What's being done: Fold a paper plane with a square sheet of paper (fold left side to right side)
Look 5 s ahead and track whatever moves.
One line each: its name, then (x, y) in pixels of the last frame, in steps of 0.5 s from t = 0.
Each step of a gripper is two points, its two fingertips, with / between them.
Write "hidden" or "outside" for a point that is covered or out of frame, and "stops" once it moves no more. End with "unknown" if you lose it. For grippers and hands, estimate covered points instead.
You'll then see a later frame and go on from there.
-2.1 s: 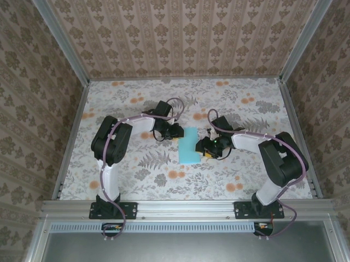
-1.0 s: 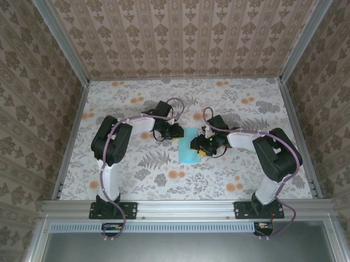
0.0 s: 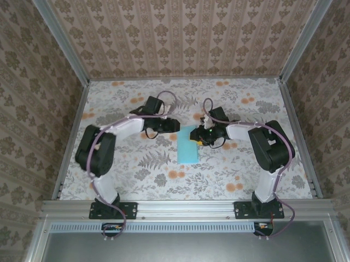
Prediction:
robot's left gripper: (172, 130)/(179, 129) (176, 140)/(187, 147) (190, 147)/(201, 157) (189, 148)/(198, 156) (193, 151)/(193, 151) (193, 149)/(193, 149) (190, 151)/(190, 151) (189, 151)/(189, 151) (188, 149)/(188, 149) (185, 147)/(185, 147) (182, 149)/(183, 149)
robot's right gripper: (189, 139)/(193, 142) (192, 134)/(192, 134) (192, 135)/(192, 135) (192, 135)/(192, 135) (192, 135)/(193, 135) (198, 124)/(204, 128) (201, 152)/(201, 152) (195, 159)/(195, 159) stops

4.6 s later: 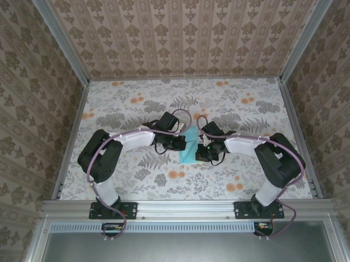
robot's right gripper: (197, 159)/(197, 160) (197, 159)/(197, 160) (197, 160)/(197, 160) (197, 160)/(197, 160) (197, 160)/(197, 160) (198, 159)/(198, 159) (190, 147)/(191, 147) (186, 148)/(187, 148) (188, 150)/(189, 150) stops

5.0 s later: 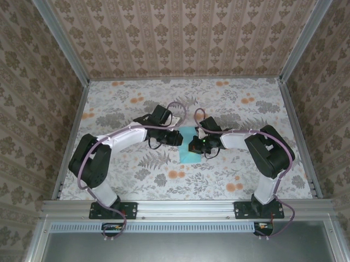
robot's left gripper: (179, 142)/(181, 143) (188, 158)/(190, 158) (186, 160)/(188, 160) (183, 160)/(186, 160) stops

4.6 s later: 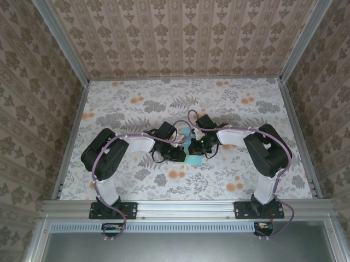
robot's left gripper: (184, 161)/(184, 161) (184, 161)/(184, 161) (184, 161)/(184, 161) (185, 161)/(185, 161) (184, 161)/(185, 161) (185, 161)/(185, 161) (185, 161)/(185, 161) (184, 161)/(184, 161) (183, 162)/(183, 162) (181, 164)/(181, 164) (173, 157)/(176, 157)
robot's right gripper: (190, 154)/(190, 154) (196, 151)/(196, 151) (203, 146)/(203, 146) (198, 146)/(198, 146) (198, 147)/(198, 147) (201, 144)/(202, 144) (193, 150)/(193, 150) (193, 150)/(193, 150) (193, 150)/(193, 150) (193, 150)/(193, 150) (194, 143)/(197, 144)

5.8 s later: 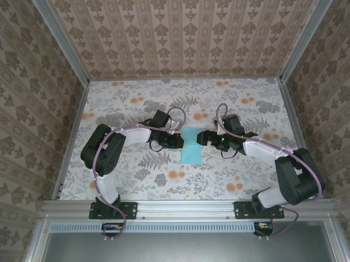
light blue paper: (191, 146) (191, 145) (190, 144) (189, 126) (186, 115) (183, 105) (180, 104) (175, 127) (174, 136) (175, 143) (180, 145)
robot's left gripper: (183, 147)/(184, 147) (181, 145)/(181, 145) (180, 145)/(181, 145) (166, 128)/(176, 127) (168, 106)/(175, 106) (176, 104)/(179, 104) (175, 105)/(176, 105) (174, 127)/(174, 127) (169, 137)/(169, 137) (175, 141)/(175, 141) (185, 146)/(186, 146)
robot's right gripper: (198, 140)/(212, 144) (191, 144)/(201, 148) (187, 144)/(191, 146) (190, 131)/(190, 131) (186, 101)/(186, 101) (183, 102)/(183, 102) (187, 106)/(189, 105) (213, 111)/(227, 112) (232, 122)/(253, 127) (233, 126)/(254, 131) (231, 128)/(251, 133)

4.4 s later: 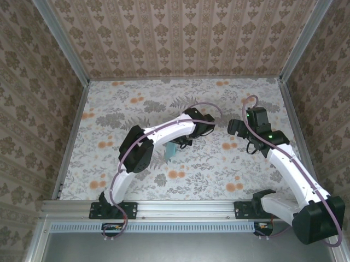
light blue paper: (174, 143) (179, 145) (182, 146) stops
robot's left gripper: (172, 140)/(173, 140) (184, 146)/(184, 146) (184, 147)/(193, 147) (170, 137)/(179, 135) (166, 143)/(173, 140) (168, 148)/(175, 144) (171, 150)/(179, 147) (172, 152)/(179, 148) (174, 151)/(176, 149) stops
robot's right gripper: (233, 125)/(254, 130) (232, 127)/(252, 132) (226, 130)/(245, 134) (207, 134)/(214, 136) (187, 132)/(190, 132) (188, 136)/(191, 136) (188, 136)/(191, 136) (188, 136)/(191, 136) (188, 136)/(191, 136) (188, 135)/(199, 133) (177, 169)/(188, 158)

